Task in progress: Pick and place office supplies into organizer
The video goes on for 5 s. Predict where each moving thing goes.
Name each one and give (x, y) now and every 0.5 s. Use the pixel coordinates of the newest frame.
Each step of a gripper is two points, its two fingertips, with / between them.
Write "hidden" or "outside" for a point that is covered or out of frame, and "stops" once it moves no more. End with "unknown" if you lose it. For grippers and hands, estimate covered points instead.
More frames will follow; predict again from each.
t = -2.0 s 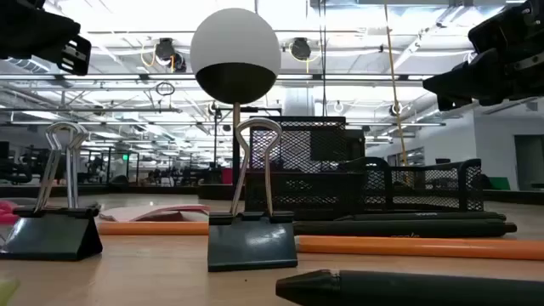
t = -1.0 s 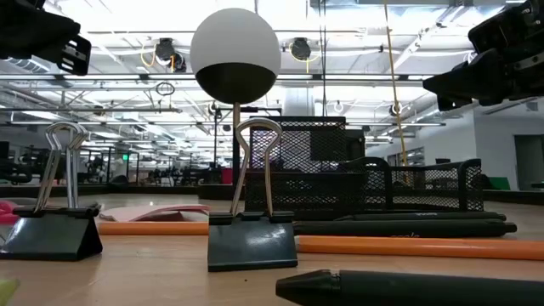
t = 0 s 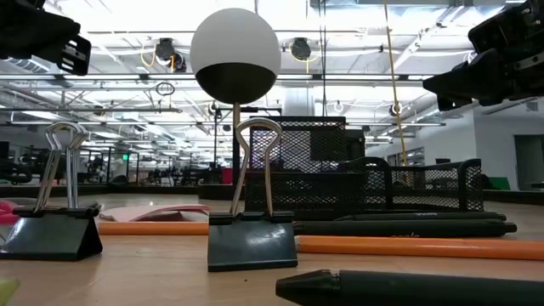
black binder clip: (252, 208) (252, 208) (252, 208) (252, 208) (252, 208) (252, 208) (252, 208) (252, 208) (252, 208) (244, 205) (220, 239)
robot's right gripper: (428, 86)/(427, 86) (425, 81)/(424, 82) (417, 79)/(416, 80) (402, 82)/(402, 82) (375, 61)/(371, 75) outside/(338, 15) (315, 61)/(285, 76) (300, 35)/(267, 52) (312, 34)/(274, 48) (243, 124)/(218, 116) (233, 125)/(213, 119)

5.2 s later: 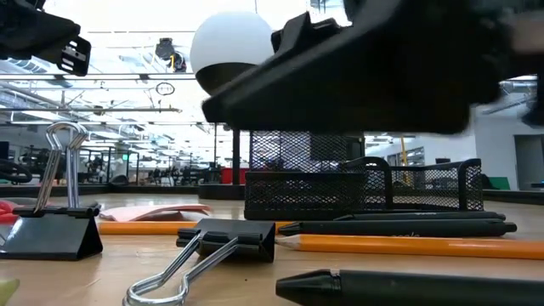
black binder clip: (54, 204) (54, 204) (54, 204) (54, 204) (54, 204) (55, 204) (65, 161) (135, 108) (225, 66) (275, 90) (298, 155)
robot's right gripper: (218, 111)/(204, 110) (129, 66)/(140, 83) (91, 113)/(114, 124) (77, 96)/(104, 115) (55, 139)/(85, 149) (72, 152)/(79, 153) (81, 132)/(82, 132) (137, 61)/(137, 61) (222, 39)/(222, 40) (300, 78)/(300, 78) (296, 135)/(296, 135)

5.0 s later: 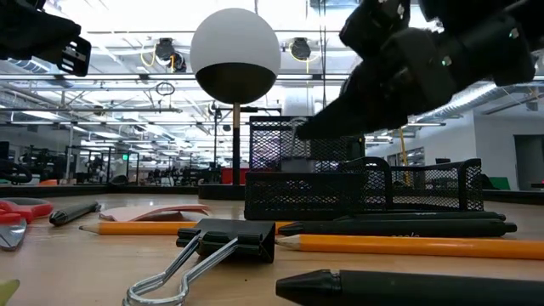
black binder clip: (298, 155) (299, 158) (307, 173) (315, 187) stops
robot's left gripper: (77, 31)/(71, 27) (77, 31)/(71, 27) (77, 30)/(71, 27) (77, 1)/outside outside (109, 58)/(77, 10) (59, 16)/outside (15, 21)/outside outside outside outside
robot's right gripper: (296, 135)/(296, 135) (297, 138)/(297, 139) (293, 131)/(293, 134) (288, 112)/(287, 118) (285, 104)/(284, 111) (285, 104)/(284, 110) (287, 110)/(286, 116) (288, 114)/(288, 120) (290, 112)/(289, 117) stops

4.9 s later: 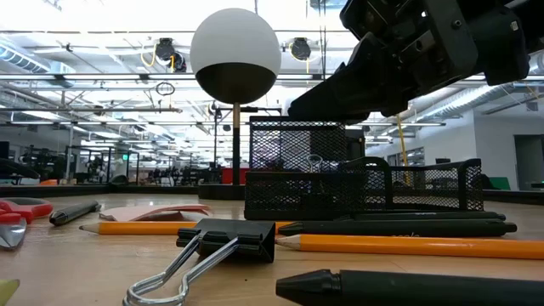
black binder clip: hidden hidden hidden hidden (137, 160) (228, 132) (273, 125) (282, 142) (303, 192) (299, 192) (298, 192)
robot's left gripper: outside outside outside outside (158, 139)/(159, 138) (236, 117)/(236, 116) (276, 115)/(278, 113) (277, 119)/(281, 115) (278, 120)/(282, 116) (264, 112)/(278, 97) (244, 59)/(252, 28)
robot's right gripper: (290, 108)/(288, 113) (289, 106)/(287, 112) (289, 106)/(287, 112) (289, 106)/(288, 112) (286, 97)/(285, 102) (302, 43)/(300, 49) (313, 18)/(310, 26) (313, 18)/(310, 26) (313, 19)/(311, 27) (319, 33)/(314, 43) (320, 35)/(314, 46)

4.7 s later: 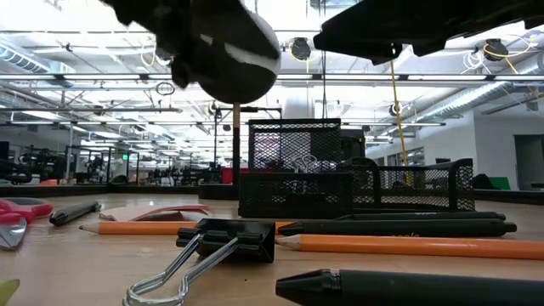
robot's left gripper: (263, 84)/(277, 58) (238, 39)/(244, 6) outside outside (102, 9)/outside (107, 50)/(63, 2) (94, 78)/(47, 30) (95, 92)/(57, 55) (104, 92)/(67, 64) (54, 134)/outside (6, 163)/outside
robot's right gripper: (320, 32)/(314, 43) (322, 32)/(315, 45) (322, 33)/(315, 45) (320, 33)/(314, 46) (321, 34)/(315, 46) (320, 39)/(315, 50) (327, 31)/(319, 43) outside (392, 28)/(386, 40) (395, 80)/(394, 88) (401, 108)/(401, 117)

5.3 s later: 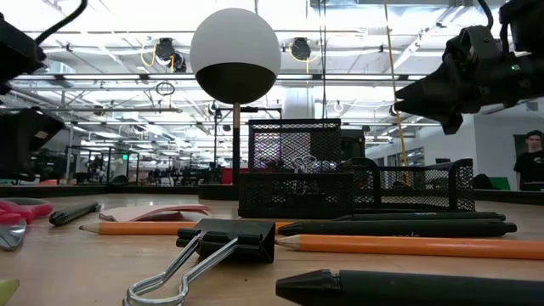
red-handled scissors: (10, 220) (10, 220) (4, 220) (6, 219) (11, 215) (15, 213) (20, 147) (134, 77) (222, 61) (247, 31) (252, 33)
robot's left gripper: (14, 168)/outside outside outside outside outside outside outside (116, 89)/(112, 89) (186, 73)/(183, 73) (218, 53)/(216, 52) (218, 54)/(215, 52)
robot's right gripper: (401, 108)/(401, 117) (402, 109)/(401, 118) (402, 109)/(401, 118) (402, 109)/(401, 118) (402, 109)/(401, 118) (402, 109)/(401, 118) (402, 108)/(401, 116) (398, 72)/(397, 88) (395, 42)/(392, 58) (334, 34)/(337, 72) (271, 33)/(279, 76)

